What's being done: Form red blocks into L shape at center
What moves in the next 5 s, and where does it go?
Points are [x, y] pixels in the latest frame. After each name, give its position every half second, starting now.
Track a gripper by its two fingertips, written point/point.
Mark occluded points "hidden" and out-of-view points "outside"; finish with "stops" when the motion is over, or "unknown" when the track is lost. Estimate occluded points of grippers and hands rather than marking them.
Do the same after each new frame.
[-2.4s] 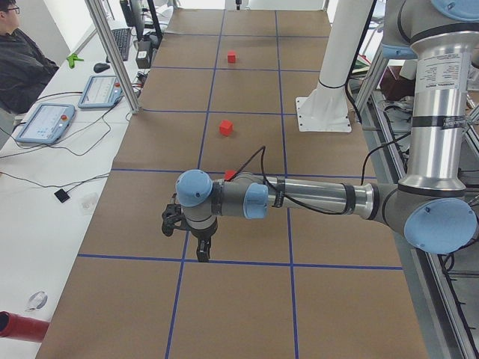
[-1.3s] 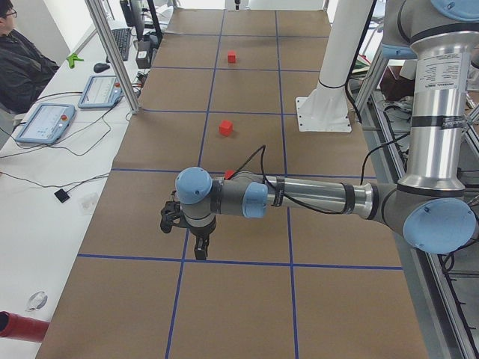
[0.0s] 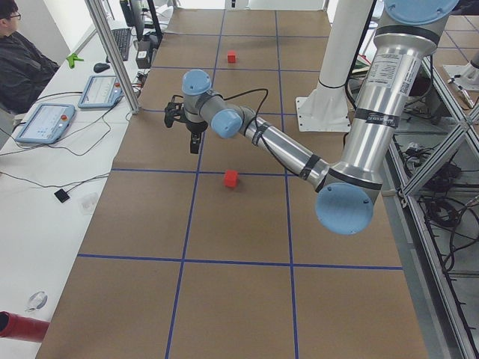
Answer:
red cube: hidden hidden hidden [226, 128] [226, 127] [225, 126] [224, 122] [219, 113] [216, 105] [219, 108] [221, 109]
robot's left gripper: [196, 152]/[199, 133] [210, 127]/[213, 111] [213, 123]/[219, 109] [219, 129]/[224, 116] [223, 133]/[228, 120] [224, 134]/[228, 122] [224, 124]/[227, 116] [219, 109]/[221, 102] [216, 109]/[217, 103] [218, 112]/[220, 105] [222, 112]/[223, 106]

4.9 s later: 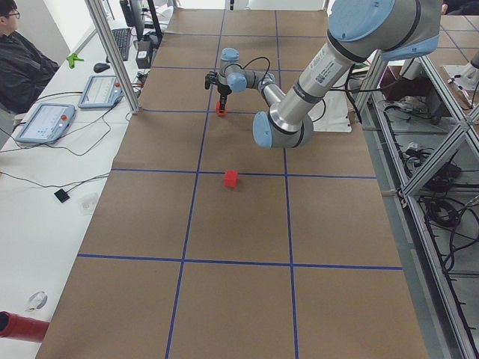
red cube: hidden hidden hidden [231, 57] [231, 57] [231, 57] [231, 56] [229, 55] [226, 62] [234, 81] [240, 97]
robot's left gripper: [221, 112]/[222, 106] [222, 113]/[223, 104] [207, 107]/[209, 95] [190, 114]/[192, 101] [187, 117]/[189, 103] [188, 119]/[189, 104] [188, 120]/[190, 105] [188, 122]/[190, 108] [189, 141]/[192, 126] [185, 157]/[189, 141] [183, 165]/[188, 150]
robot's right gripper: [232, 10]/[232, 5] [231, 10]/[231, 5] [226, 21]/[225, 16] [228, 44]/[226, 37] [231, 52]/[229, 45] [233, 57]/[231, 50] [235, 61]/[234, 53] [234, 59]/[232, 54] [230, 65]/[228, 61] [238, 88]/[237, 84] [244, 103]/[243, 98]

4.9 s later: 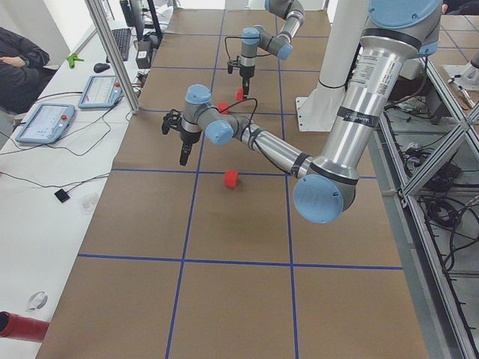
red cube: [240, 95] [239, 102] [235, 106] [233, 107] stops
robot's left gripper: [183, 164]/[188, 148] [183, 167]/[188, 152] [183, 168]/[188, 152] [183, 168]/[188, 152] [184, 169]/[188, 153] [184, 169]/[188, 153] [185, 171]/[189, 155] [194, 178]/[197, 161] [211, 177]/[214, 160] [219, 180]/[222, 165] [223, 184]/[226, 169]
robot's right gripper: [244, 99]/[244, 94] [242, 109]/[242, 104] [239, 112]/[239, 106] [235, 111]/[235, 105] [234, 112]/[234, 106] [233, 112]/[233, 104] [231, 110]/[231, 100] [221, 95]/[222, 85] [214, 81]/[216, 72] [212, 76]/[214, 68] [211, 76]/[214, 67]

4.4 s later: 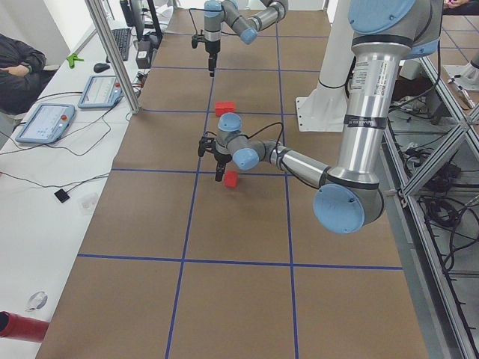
red cube: [231, 178] [231, 178] [232, 176] [228, 156] [224, 136] [218, 127] [213, 119] [213, 117] [214, 115] stops
robot's left gripper: [218, 180]/[222, 164] [222, 184]/[226, 168] [226, 180]/[228, 171] [229, 161]/[230, 153] [223, 141]/[218, 134] [219, 127]/[210, 124] [217, 122]/[208, 121] [220, 119]/[210, 120] [220, 117]/[211, 118] [222, 116]/[212, 117] [223, 114]/[213, 115]
robot's right gripper: [212, 76]/[214, 68] [211, 76]/[214, 67] [212, 75]/[214, 67] [211, 73]/[213, 65] [211, 65]/[211, 57] [215, 61]/[213, 53] stops

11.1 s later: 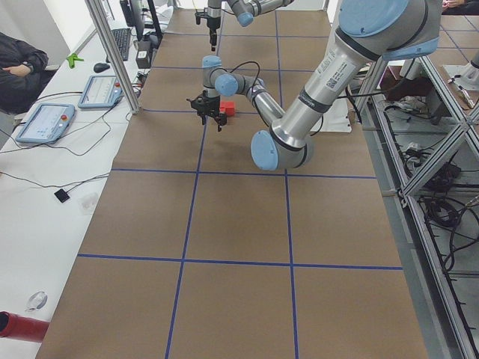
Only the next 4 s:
robot's left gripper: [219, 132]/[205, 125] [210, 158]/[204, 146] [197, 194]/[199, 177] [198, 230]/[205, 208] [204, 247]/[210, 223] [214, 253]/[219, 228] [219, 255]/[226, 230] stops
robot's right gripper: [213, 51]/[212, 44] [209, 36]/[210, 30] [215, 23]/[215, 17] [221, 19]/[221, 13] [225, 15]/[226, 9] [231, 10]/[232, 4] [235, 5]/outside [240, 4]/outside [240, 4]/outside

